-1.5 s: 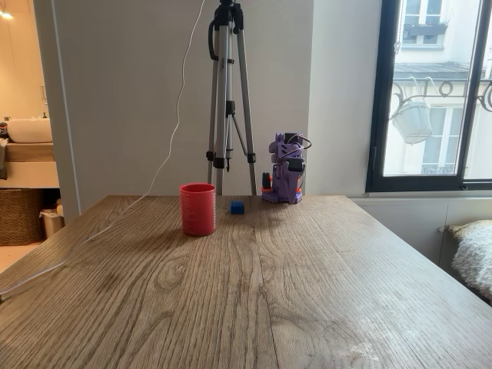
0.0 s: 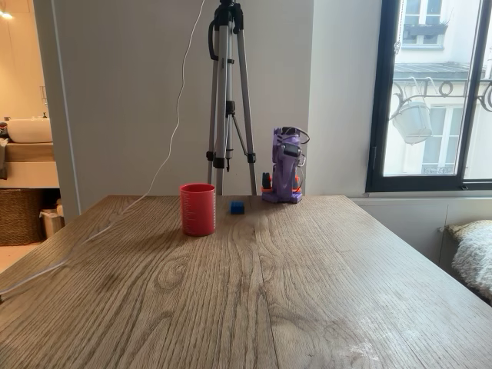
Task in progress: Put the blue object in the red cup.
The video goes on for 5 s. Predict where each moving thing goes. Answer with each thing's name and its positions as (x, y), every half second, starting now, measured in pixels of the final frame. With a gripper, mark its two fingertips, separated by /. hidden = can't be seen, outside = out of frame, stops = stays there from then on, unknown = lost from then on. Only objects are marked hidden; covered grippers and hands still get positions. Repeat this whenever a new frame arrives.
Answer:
purple gripper: (283, 194)/(285, 196) (263, 186)/(266, 187) (243, 177)/(246, 178) (236, 180)/(240, 181) (240, 190)/(244, 191) (239, 192)/(243, 193) (239, 193)/(243, 194) (234, 194)/(244, 198) (223, 194)/(246, 203) (215, 194)/(246, 207) (220, 200)/(237, 204)

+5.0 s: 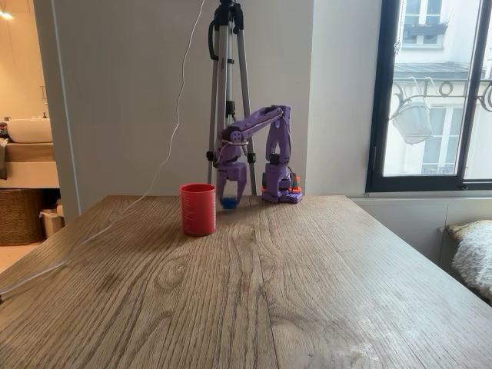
blue block: (229, 203) (214, 167) (199, 131) (208, 145) (223, 172) (201, 165) hidden hidden hidden hidden hidden
purple gripper: (220, 200)/(237, 204) (205, 162)/(221, 172) (190, 124)/(205, 139) (199, 140)/(214, 152) (214, 168)/(230, 176) (190, 161)/(208, 170) (188, 154)/(210, 173) (186, 148)/(213, 177) (227, 142)/(247, 164) (279, 136)/(288, 146) (304, 147)/(307, 149)

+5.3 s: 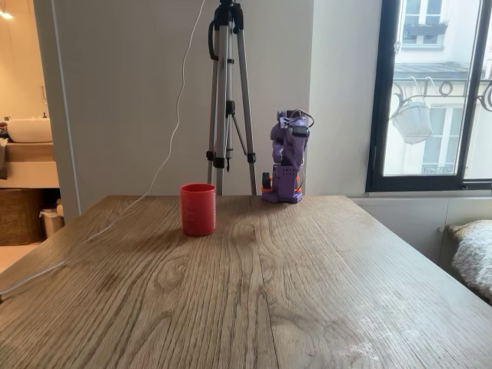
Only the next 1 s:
purple gripper: (295, 169)/(298, 171) (290, 183)/(292, 184) (286, 197)/(287, 198)

